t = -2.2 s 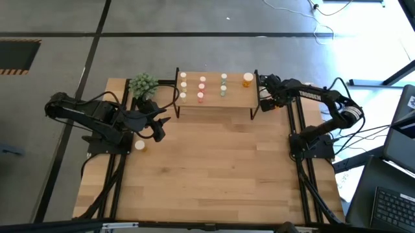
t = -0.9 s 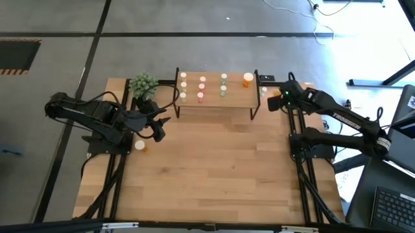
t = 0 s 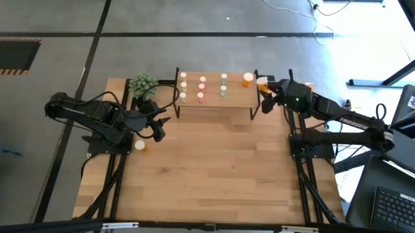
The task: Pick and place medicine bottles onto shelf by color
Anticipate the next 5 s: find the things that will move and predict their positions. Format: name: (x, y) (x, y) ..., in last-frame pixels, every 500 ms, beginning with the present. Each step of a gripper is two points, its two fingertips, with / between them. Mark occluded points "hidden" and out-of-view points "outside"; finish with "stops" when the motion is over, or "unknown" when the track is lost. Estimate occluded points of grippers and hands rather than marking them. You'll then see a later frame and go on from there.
orange medicine bottle with white cap: (263, 85) (257, 84) (251, 87) (246, 89) (243, 90) (243, 90) (241, 91) stops
robot's left gripper: (168, 111)/(171, 118) (168, 111)/(171, 117) (168, 111)/(171, 118) (168, 111)/(171, 118) (168, 111)/(171, 118) (168, 111)/(171, 118) (171, 110)/(175, 117) (183, 99)/(187, 106) (204, 85)/(205, 93) (223, 79)/(223, 87) (228, 77)/(227, 85)
robot's right gripper: (260, 91)/(267, 86) (254, 91)/(259, 85) (249, 92)/(255, 87) (242, 94)/(247, 89) (240, 95)/(246, 90) (239, 95)/(246, 92) (240, 95)/(247, 91) (238, 97)/(244, 93) stops

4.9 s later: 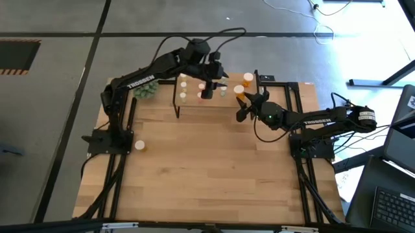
robot's left gripper: (228, 77)/(227, 85) (227, 75)/(226, 83) (229, 78)/(228, 86) (231, 85)/(230, 93) (229, 86)/(227, 94) (222, 85)/(220, 93) (222, 83)/(218, 91) (222, 81)/(217, 90) (222, 81)/(217, 90) (223, 82)/(219, 92) (232, 79)/(230, 90)

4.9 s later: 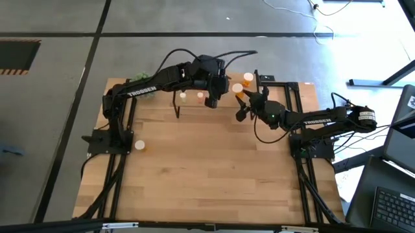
orange medicine bottle with white cap: (238, 91) (238, 91) (238, 91) (238, 91) (237, 92) (237, 92) (236, 92) (241, 89) (249, 93) (250, 98) (251, 98)
robot's left gripper: (231, 79)/(229, 90) (237, 81)/(236, 92) (238, 85)/(237, 96) (236, 83)/(237, 93) (239, 82)/(239, 92) (235, 84)/(236, 94) (236, 84)/(237, 93) (233, 73)/(235, 84) (231, 70)/(233, 81) (229, 73)/(231, 83) (227, 74)/(229, 85)
robot's right gripper: (236, 96)/(242, 90) (236, 95)/(242, 90) (236, 95)/(242, 89) (235, 96)/(241, 90) (235, 97)/(241, 90) (235, 97)/(241, 90) (235, 97)/(241, 90) (238, 94)/(245, 89) (245, 97)/(253, 94) (247, 101)/(255, 99) (247, 102)/(255, 100)

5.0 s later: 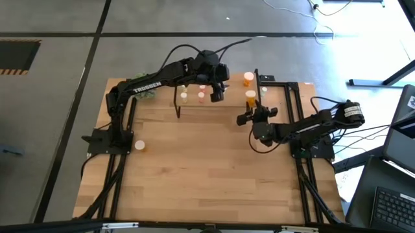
robot's left gripper: (227, 74)/(229, 85) (228, 77)/(229, 88) (228, 78)/(229, 89) (227, 79)/(228, 90) (227, 79)/(228, 90) (227, 80)/(228, 90) (226, 81)/(226, 91) (224, 80)/(225, 91) (212, 84)/(214, 94) (192, 81)/(196, 92) (183, 81)/(188, 91)
robot's right gripper: (247, 102)/(255, 100) (245, 101)/(253, 99) (245, 99)/(253, 97) (244, 98)/(252, 96) (242, 98)/(251, 95) (248, 95)/(258, 93) (246, 95)/(256, 93) (247, 91)/(258, 88) (262, 90)/(273, 86) (271, 92)/(281, 86) (255, 115)/(262, 108)

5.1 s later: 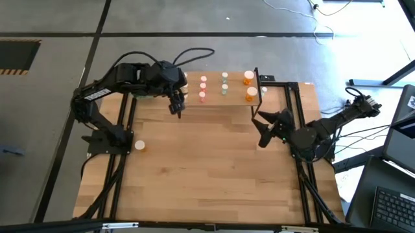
robot's left gripper: (183, 82)/(187, 93) (182, 82)/(186, 93) (182, 82)/(186, 93) (182, 83)/(186, 93) (182, 83)/(186, 93) (182, 82)/(186, 93) (182, 83)/(187, 93) (169, 87)/(176, 96) (165, 107)/(173, 113) (163, 118)/(171, 124) (160, 117)/(169, 121)
robot's right gripper: (252, 118)/(258, 111) (244, 116)/(251, 109) (243, 112)/(250, 107) (244, 111)/(250, 105) (245, 107)/(252, 100) (247, 102)/(254, 95) (245, 99)/(252, 92) (243, 98)/(250, 90) (239, 104)/(242, 94) (255, 102)/(259, 92) (260, 98)/(265, 90)

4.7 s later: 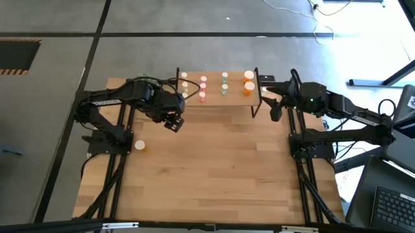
robot's left gripper: (163, 118)/(172, 123) (151, 121)/(161, 125) (142, 124)/(151, 128) (142, 123)/(151, 126) (142, 123)/(151, 126) (143, 123)/(152, 126) (146, 123)/(155, 126) (148, 122)/(157, 125) stops
robot's right gripper: (261, 97)/(266, 89) (260, 96)/(265, 89) (267, 86)/(274, 83) (270, 84)/(278, 85) (265, 88)/(273, 89) (263, 85)/(270, 87) (268, 91)/(273, 87) (267, 94)/(270, 88) (265, 96)/(268, 89) (263, 92)/(267, 85) (263, 92)/(267, 86)

